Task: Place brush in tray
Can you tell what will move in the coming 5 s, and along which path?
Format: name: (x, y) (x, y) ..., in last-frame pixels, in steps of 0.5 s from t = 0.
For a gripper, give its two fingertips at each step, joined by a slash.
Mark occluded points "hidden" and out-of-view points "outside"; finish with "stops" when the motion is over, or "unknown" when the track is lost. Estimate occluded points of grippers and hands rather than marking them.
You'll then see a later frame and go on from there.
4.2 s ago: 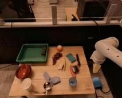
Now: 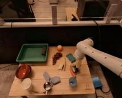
robot's right gripper: (77, 66)/(73, 55) (75, 65)/(71, 54) (74, 65)/(71, 54) (79, 69)/(74, 58) (80, 71)/(74, 61) (79, 72)/(73, 62) (79, 72)/(73, 62) (79, 71)/(73, 63) (78, 70)/(74, 64) (76, 67)/(76, 66) (76, 67)/(75, 66)

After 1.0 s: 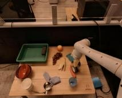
robot's right gripper: (74, 65)/(71, 54) (79, 69)/(74, 58) (80, 71)/(74, 61) (79, 72)/(73, 62) (79, 72)/(73, 62) (79, 71)/(73, 63) (78, 70)/(74, 64) (76, 67)/(76, 66) stops

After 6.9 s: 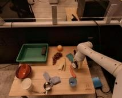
black-handled dish brush: (76, 60) (73, 57) (67, 55) (62, 53) (57, 53) (52, 52) (48, 53) (42, 53) (41, 53) (39, 53) (37, 54)
robot's right gripper: (75, 64)/(75, 63) (72, 61)/(72, 60) (68, 58)/(67, 58) (64, 57)/(63, 56) (60, 56)/(59, 55) (55, 56)/(54, 56) (51, 55)/(51, 55) (47, 55)/(46, 55) (43, 56)/(42, 56) (40, 55)/(39, 55) (39, 56)/(38, 56)

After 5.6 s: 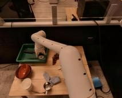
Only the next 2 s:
black-handled dish brush: (35, 54) (35, 54) (35, 57) (35, 59) (35, 59)
robot's right gripper: (40, 56)/(38, 56) (44, 55)/(35, 57) (45, 54)/(33, 56) (44, 53)/(33, 55) (44, 53)/(32, 55)

